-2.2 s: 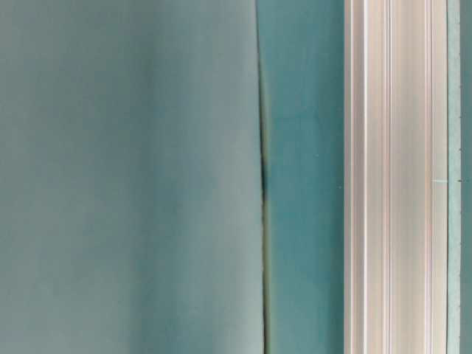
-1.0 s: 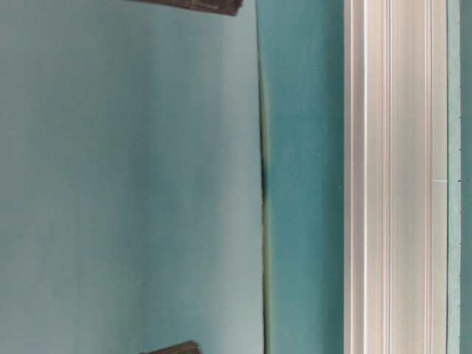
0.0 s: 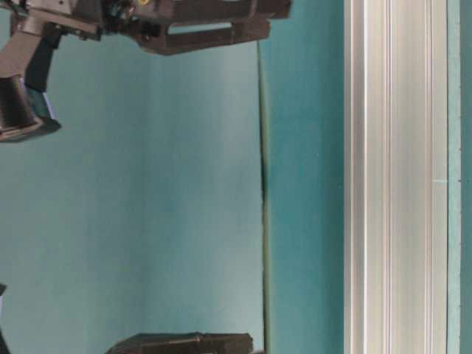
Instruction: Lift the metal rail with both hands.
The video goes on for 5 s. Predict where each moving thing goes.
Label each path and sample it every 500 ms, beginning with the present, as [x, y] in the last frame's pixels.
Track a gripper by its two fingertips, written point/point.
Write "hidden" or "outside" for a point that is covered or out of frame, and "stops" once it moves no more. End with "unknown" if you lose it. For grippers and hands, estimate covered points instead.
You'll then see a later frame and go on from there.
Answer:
silver metal rail: [396, 179] [396, 179] [396, 179] [396, 179] [396, 179] [396, 179] [394, 179] [342, 178] [249, 177] [156, 176] [46, 177]
left gripper: [264, 353]/[251, 342] [328, 353]/[300, 337] [391, 353]/[348, 332] [408, 353]/[365, 332] [425, 353]/[381, 333] [435, 353]/[394, 335] [433, 353]/[401, 341] [363, 353]/[332, 343] [272, 353]/[245, 348] [181, 353]/[157, 352] outside
right gripper: [290, 8]/[269, 29] [336, 8]/[305, 32] [383, 9]/[340, 35] [407, 9]/[360, 37] [431, 9]/[379, 39] [443, 11]/[395, 38] [436, 13]/[403, 31] [387, 5]/[358, 24] [288, 3]/[262, 17] [188, 1]/[165, 10] [77, 0]/[57, 2]

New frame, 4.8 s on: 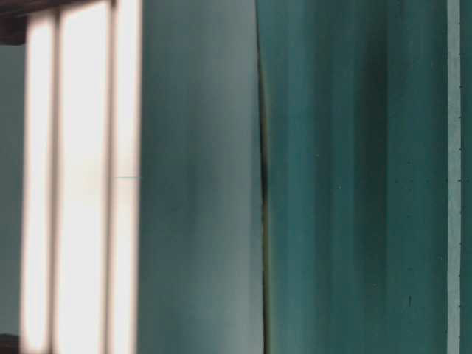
silver metal rail: [81, 177] [9, 192] [4, 239] [4, 217] [4, 196] [82, 187] [232, 183] [316, 184] [355, 183] [380, 183] [391, 181]
left gripper: [107, 353]/[87, 353] outside outside outside outside outside [262, 353]/[238, 343] [353, 353]/[326, 339] [393, 353]/[364, 337] [420, 353]/[389, 337] [427, 352]/[397, 336]
right gripper: [113, 0]/[92, 4] [41, 0]/[22, 0] outside outside outside [100, 4]/[80, 19] [259, 11]/[235, 28] [344, 18]/[317, 35] [386, 18]/[358, 35] [412, 17]/[381, 34] [429, 16]/[398, 34]

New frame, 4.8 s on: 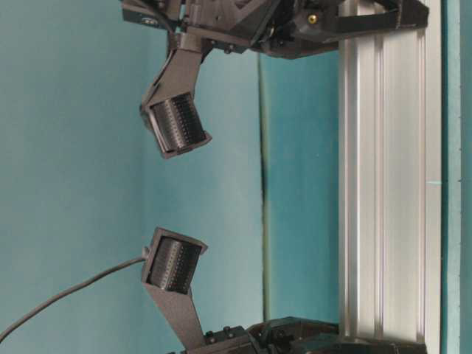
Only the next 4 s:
left gripper: [426, 353]/[396, 336] [429, 352]/[398, 336] [431, 352]/[400, 336] [442, 353]/[392, 335] [391, 350]/[347, 327] [290, 344]/[266, 328] [209, 341]/[203, 335] outside outside
right gripper: [428, 16]/[397, 34] [431, 16]/[399, 33] [433, 16]/[400, 33] [453, 9]/[393, 36] [412, 17]/[360, 41] [304, 22]/[275, 43] [161, 20]/[151, 34] [73, 10]/[65, 13] outside

